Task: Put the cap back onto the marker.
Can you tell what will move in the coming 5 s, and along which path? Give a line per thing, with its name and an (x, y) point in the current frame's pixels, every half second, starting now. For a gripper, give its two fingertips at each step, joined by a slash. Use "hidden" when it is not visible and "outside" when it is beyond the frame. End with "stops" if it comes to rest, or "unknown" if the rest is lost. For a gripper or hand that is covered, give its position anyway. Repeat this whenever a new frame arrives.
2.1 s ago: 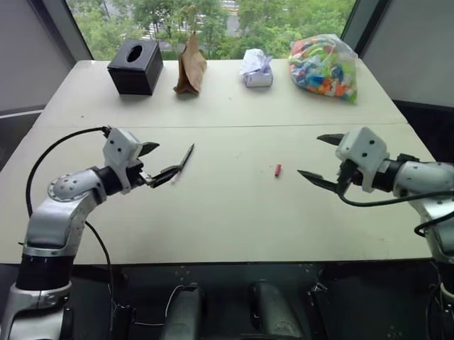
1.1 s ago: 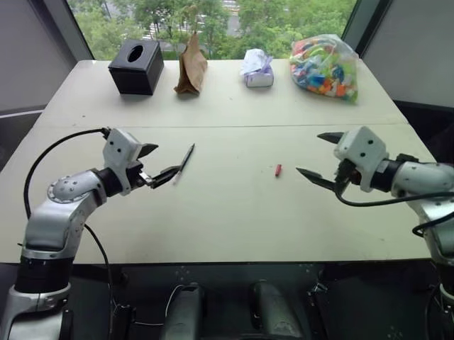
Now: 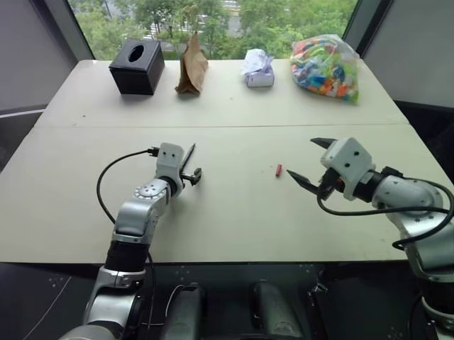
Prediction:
black marker: (184, 164) (183, 163) (180, 163) (177, 162) (178, 153) (177, 133) (177, 135) (179, 136) (188, 146) (199, 157) (210, 168)
red marker cap: (278, 170) (278, 170) (278, 170) (278, 170) (278, 170) (278, 170) (273, 169) (273, 169) (272, 162) (270, 153) (269, 144)
left gripper: (167, 169)/(200, 171) (165, 165)/(195, 166) (171, 162)/(183, 163) (175, 162)/(180, 164) (175, 152)/(179, 155) (175, 134)/(176, 138) (175, 135)/(177, 140) (177, 137)/(179, 141) (186, 146)/(187, 150) (196, 157)/(197, 161) (206, 167)/(208, 172)
right gripper: (310, 140)/(286, 169) (311, 139)/(287, 168) (312, 138)/(287, 168) (312, 138)/(287, 168) (307, 141)/(280, 159) (299, 147)/(270, 147) (292, 161)/(260, 162) (290, 169)/(260, 171) (280, 161)/(261, 164) (274, 151)/(262, 155) (267, 141)/(264, 147)

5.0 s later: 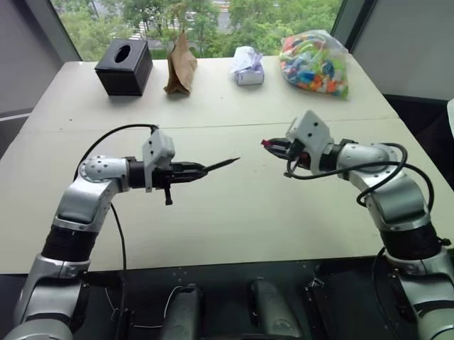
black marker: (210, 168) (213, 167) (214, 165) (215, 166) (217, 167) (218, 168) (217, 170) (216, 170) (217, 168) (211, 166) (181, 165)
red marker cap: (269, 144) (262, 157) (260, 158) (259, 160) (254, 163) (249, 166) (245, 170) (242, 168) (243, 167) (236, 163) (201, 155)
left gripper: (206, 167)/(208, 172) (209, 165)/(211, 170) (210, 163)/(211, 168) (212, 164)/(212, 169) (213, 165)/(213, 170) (214, 166)/(214, 171) (214, 168)/(214, 173) (212, 167)/(212, 172) (213, 165)/(213, 170) (207, 164)/(208, 169) (177, 165)/(179, 169)
right gripper: (267, 141)/(264, 147) (260, 153)/(257, 159) (258, 155)/(256, 161) (257, 156)/(255, 163) (252, 159)/(250, 166) (247, 163)/(246, 169) (243, 166)/(242, 173) (240, 165)/(239, 172) (240, 163)/(239, 170) (242, 159)/(241, 170) (248, 149)/(244, 177)

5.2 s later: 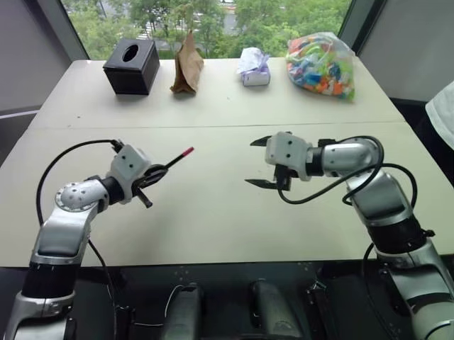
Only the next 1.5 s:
black marker: (169, 165) (141, 173) (127, 186) (128, 193)
red marker cap: (187, 152) (153, 155) (135, 168) (129, 174)
left gripper: (165, 165)/(168, 169) (138, 173)/(143, 177) (125, 188)/(130, 190) (109, 195)/(133, 195)
right gripper: (250, 144)/(245, 180) (247, 140)/(238, 175) (243, 136)/(233, 170) (243, 135)/(231, 169)

